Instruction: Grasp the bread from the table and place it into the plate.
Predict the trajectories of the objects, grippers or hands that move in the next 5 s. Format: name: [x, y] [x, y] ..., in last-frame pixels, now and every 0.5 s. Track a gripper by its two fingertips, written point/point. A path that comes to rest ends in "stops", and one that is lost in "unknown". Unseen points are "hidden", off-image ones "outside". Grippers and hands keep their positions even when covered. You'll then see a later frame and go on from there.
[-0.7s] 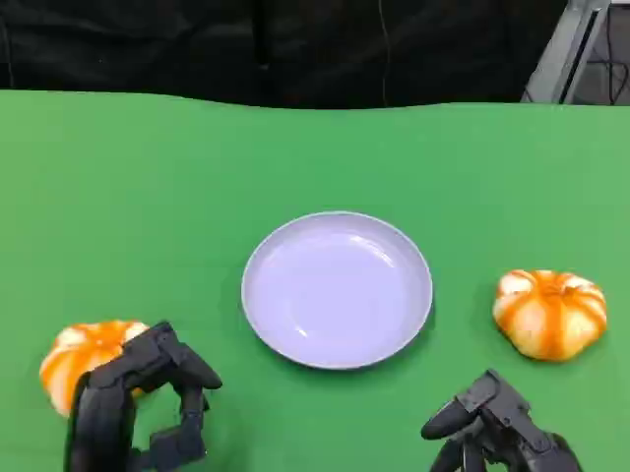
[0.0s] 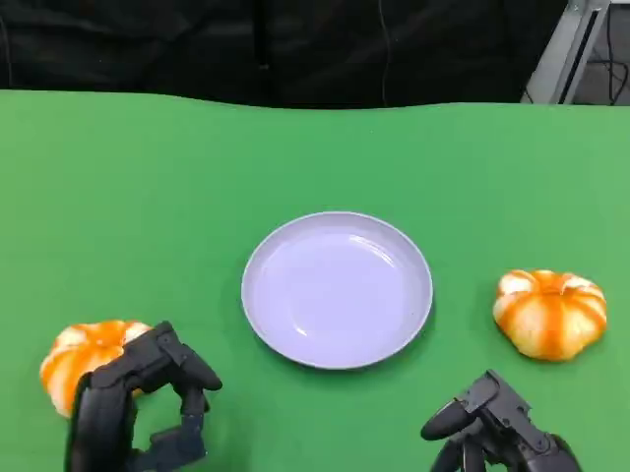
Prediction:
orange-striped bread bun: [100, 368] [100, 368] [100, 368] [100, 368] [100, 367] [103, 364] [130, 361] [195, 306] [267, 248] [318, 268] [350, 287]
left gripper: [183, 383]/[219, 384] [179, 384]/[198, 326] [175, 384]/[177, 267] [157, 395]/[161, 296] [137, 391]/[135, 312] [137, 387]/[136, 323] [166, 391]/[160, 335] [229, 344]/[227, 289] [299, 294]/[303, 236] [338, 306]/[358, 239] [339, 314]/[367, 220]
right gripper: [465, 442]/[422, 434] [458, 439]/[416, 432] [451, 435]/[409, 430] [450, 435]/[408, 430] [449, 435]/[406, 430] [448, 435]/[406, 431] [447, 431]/[404, 427] [447, 432]/[404, 428] [446, 435]/[402, 431] [443, 441]/[400, 436] [442, 441]/[398, 434]

